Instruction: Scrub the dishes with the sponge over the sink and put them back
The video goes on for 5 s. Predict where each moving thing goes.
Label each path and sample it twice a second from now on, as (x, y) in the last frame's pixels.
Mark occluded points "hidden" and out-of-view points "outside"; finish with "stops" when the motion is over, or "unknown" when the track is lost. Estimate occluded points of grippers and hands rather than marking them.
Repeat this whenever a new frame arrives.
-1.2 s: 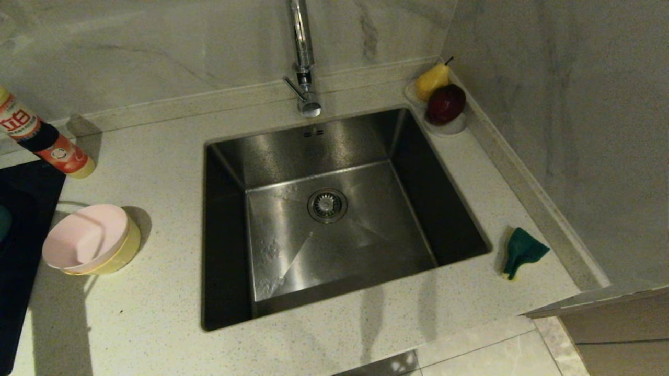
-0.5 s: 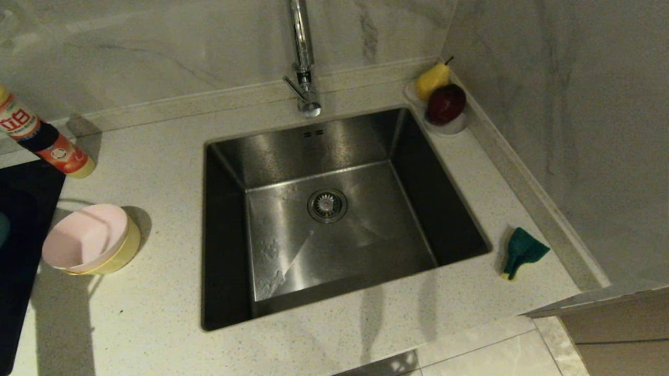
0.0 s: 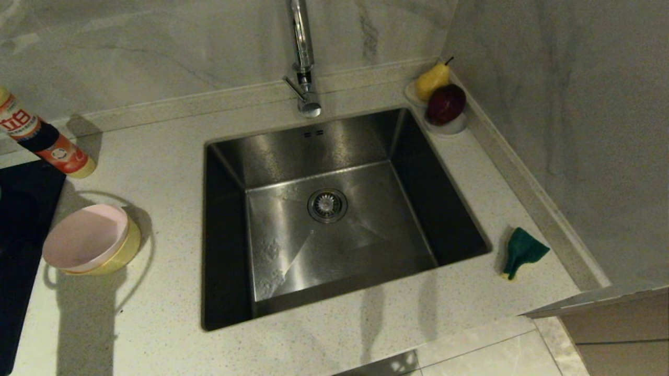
teal bowl: hidden (37, 200) (55, 223) (62, 244) (66, 236) (68, 232) (74, 236) stops
robot's left gripper: outside outside (7, 235) (9, 255) (17, 245) (18, 242) (9, 224) outside outside outside outside

